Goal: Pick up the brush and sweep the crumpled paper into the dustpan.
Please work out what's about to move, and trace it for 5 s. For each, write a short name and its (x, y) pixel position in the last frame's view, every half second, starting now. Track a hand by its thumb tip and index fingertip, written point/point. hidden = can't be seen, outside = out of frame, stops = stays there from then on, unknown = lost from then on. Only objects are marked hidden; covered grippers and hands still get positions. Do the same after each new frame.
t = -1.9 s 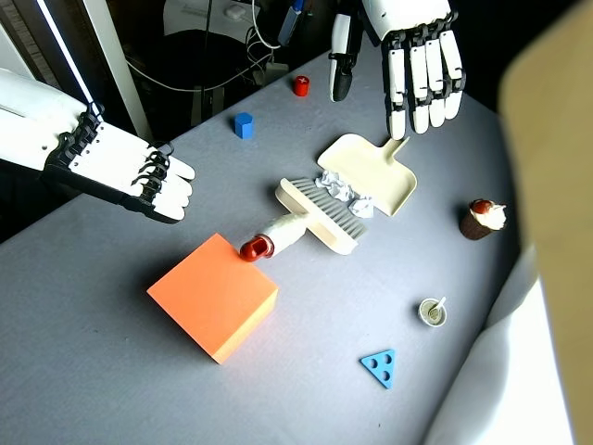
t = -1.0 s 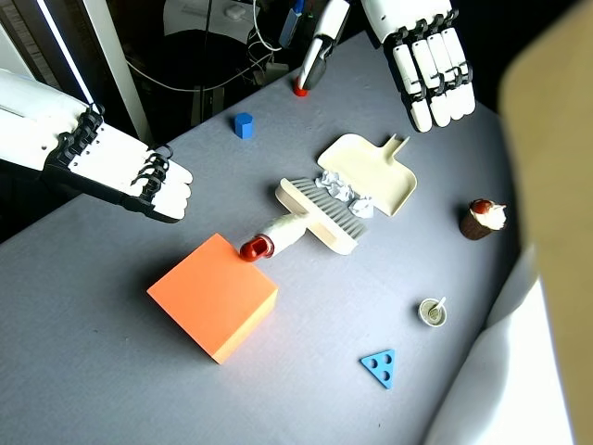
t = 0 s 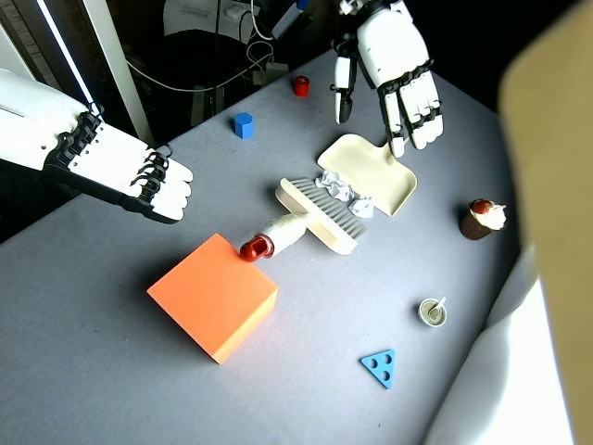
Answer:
cream dustpan: (368, 173) (368, 173) (368, 173) (368, 173) (368, 174) (369, 175) (359, 169) (354, 166) (358, 169) (369, 174) (372, 177)
left robot hand: (141, 201)/(178, 217) (141, 203)/(176, 220) (141, 201)/(178, 217) (141, 201)/(178, 217) (141, 201)/(178, 218) (141, 200)/(179, 216) (146, 197)/(189, 213) (161, 187)/(211, 205) (172, 180)/(244, 179) (198, 203)/(262, 204) (222, 224)/(284, 229)
right robot hand: (341, 121)/(398, 154) (348, 127)/(399, 159) (354, 127)/(404, 156) (360, 128)/(406, 154) (361, 133)/(405, 156) (360, 137)/(399, 158) (364, 136)/(390, 150) (371, 136)/(390, 148) (378, 140)/(395, 151) (390, 143)/(408, 154) (393, 145)/(411, 156)

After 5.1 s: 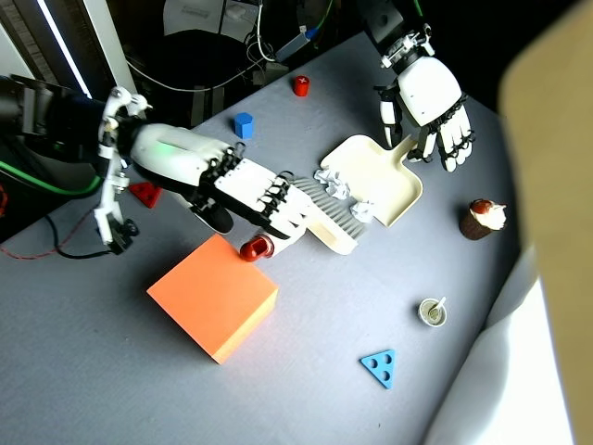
cream brush with red-tipped handle: (309, 219) (309, 219) (309, 219) (309, 219) (307, 217) (300, 212) (293, 210) (310, 200) (316, 183) (327, 185) (340, 192)
crumpled white paper: (362, 211) (361, 211) (359, 209) (357, 208) (356, 207) (357, 208) (352, 209) (350, 210) (346, 210) hidden hidden
orange box: (213, 297) (213, 297) (214, 298) (215, 299) (219, 303) (224, 309) stops
left robot hand: (227, 228)/(289, 235) (252, 231)/(316, 241) (258, 233)/(328, 245) (264, 235)/(340, 249) (269, 241)/(330, 254) (276, 250)/(295, 251) (276, 254)/(277, 246) (300, 254)/(264, 225) (320, 229)/(305, 197) (335, 232)/(326, 199) (348, 241)/(341, 207)
right robot hand: (393, 146)/(411, 157) (393, 146)/(411, 158) (392, 147)/(410, 158) (391, 148)/(409, 159) (389, 149)/(408, 160) (388, 150)/(407, 161) (387, 150)/(406, 161) (385, 151)/(404, 162) stops

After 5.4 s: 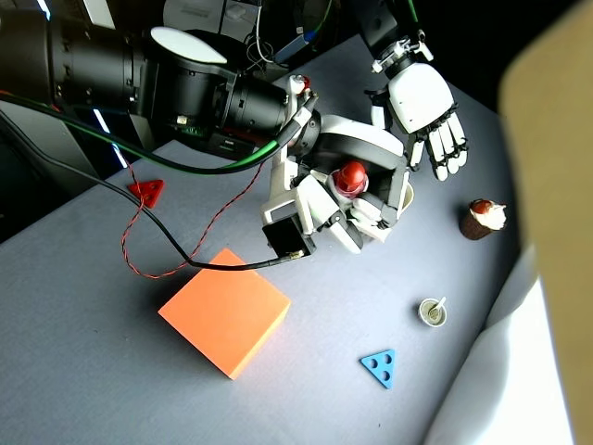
cream brush with red-tipped handle: (350, 197) (357, 199) (363, 201) (364, 192) (368, 182) (370, 187) (369, 181) (366, 174) (364, 184) (343, 188) (313, 176)
left robot hand: (359, 248)/(354, 214) (363, 253)/(356, 216) (368, 258)/(359, 219) (372, 243)/(361, 206) (377, 230)/(367, 193) (380, 238)/(368, 200) (379, 235)/(367, 197) (377, 229)/(364, 190) (373, 237)/(357, 198) (349, 246)/(323, 207) (321, 239)/(289, 195)
right robot hand: (382, 152)/(400, 164) (382, 152)/(401, 164) (383, 153)/(401, 165) (383, 153)/(401, 165) (383, 153)/(401, 165) (383, 153)/(401, 165) (383, 153)/(401, 165) (383, 154)/(402, 166) (383, 154)/(403, 166) (385, 154)/(404, 167) (384, 155)/(412, 176)

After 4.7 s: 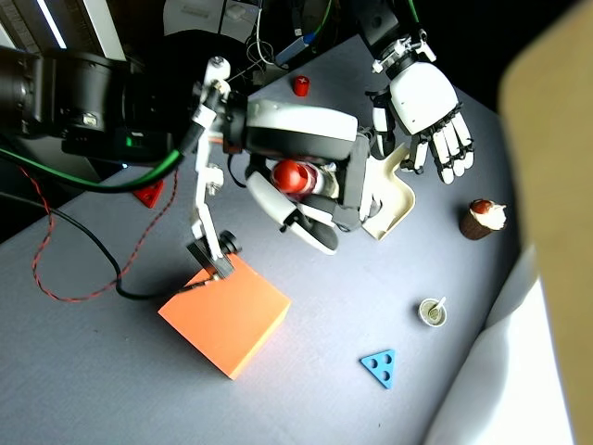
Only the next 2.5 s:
cream brush with red-tipped handle: (330, 186) (301, 169) (269, 184) (247, 208) (234, 228) (225, 240)
left robot hand: (334, 249)/(302, 210) (313, 232)/(280, 185) (266, 228)/(255, 186) (219, 226)/(233, 203) (189, 220)/(224, 222) (171, 217)/(219, 234)
right robot hand: (385, 155)/(405, 167) (384, 155)/(416, 182) (376, 156)/(437, 189) (381, 143)/(453, 176) (388, 123)/(472, 155) (392, 111)/(483, 143)

